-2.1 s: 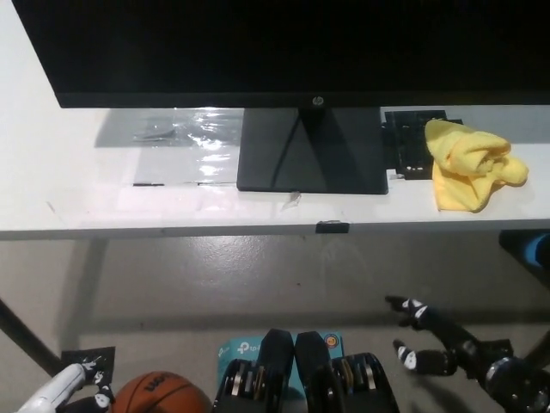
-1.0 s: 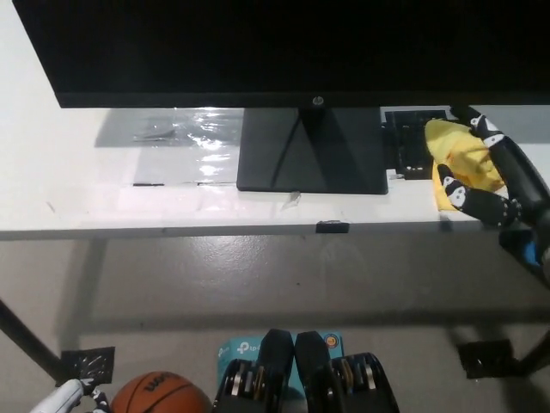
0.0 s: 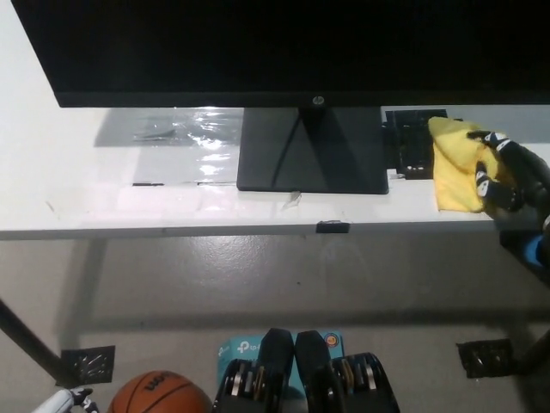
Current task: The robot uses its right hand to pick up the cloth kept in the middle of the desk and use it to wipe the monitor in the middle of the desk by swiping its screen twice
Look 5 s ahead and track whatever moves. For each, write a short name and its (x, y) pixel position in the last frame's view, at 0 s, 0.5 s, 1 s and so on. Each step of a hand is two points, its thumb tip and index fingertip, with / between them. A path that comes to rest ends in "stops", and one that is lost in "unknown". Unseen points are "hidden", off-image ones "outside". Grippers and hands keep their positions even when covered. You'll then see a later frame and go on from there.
yellow cloth: (471, 164) (462, 194) (462, 193) (479, 181) (524, 153) hidden (518, 8) (454, 31) (420, 33) (357, 20) (311, 15)
left hand: (87, 401)/(91, 391) (84, 404)/(89, 392) (84, 405)/(89, 394) (84, 410)/(89, 401) (84, 411)/(88, 410) outside outside outside outside outside outside
right hand: (480, 163)/(467, 135) (471, 167)/(453, 161) (477, 177)/(466, 167) (486, 175)/(496, 155) outside outside outside outside (408, 0)/(420, 0) (331, 0)/(348, 0) (265, 0)/(282, 0)

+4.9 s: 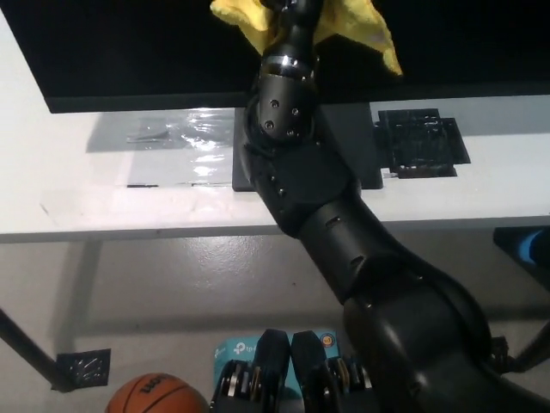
yellow cloth: (305, 15) (368, 15) (481, 16) (524, 17) (459, 18) (338, 32) (264, 71) (322, 119) (392, 151) (404, 166) (398, 170)
right hand: (262, 0)/(279, 0) (319, 0)/(337, 0) (440, 0)/(460, 0) (486, 0)/(506, 0) (402, 0)/(423, 0) (263, 0)/(284, 0) (229, 1)/(244, 0) (312, 28)/(319, 17) (403, 65)/(407, 50) (423, 96)/(425, 81) (371, 157)/(375, 125)

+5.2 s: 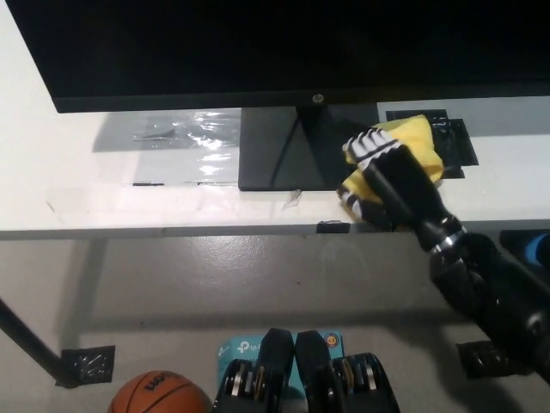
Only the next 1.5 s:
right hand: (341, 191)/(346, 148) (364, 222)/(351, 156) (377, 230)/(357, 149) (381, 301)/(370, 200)

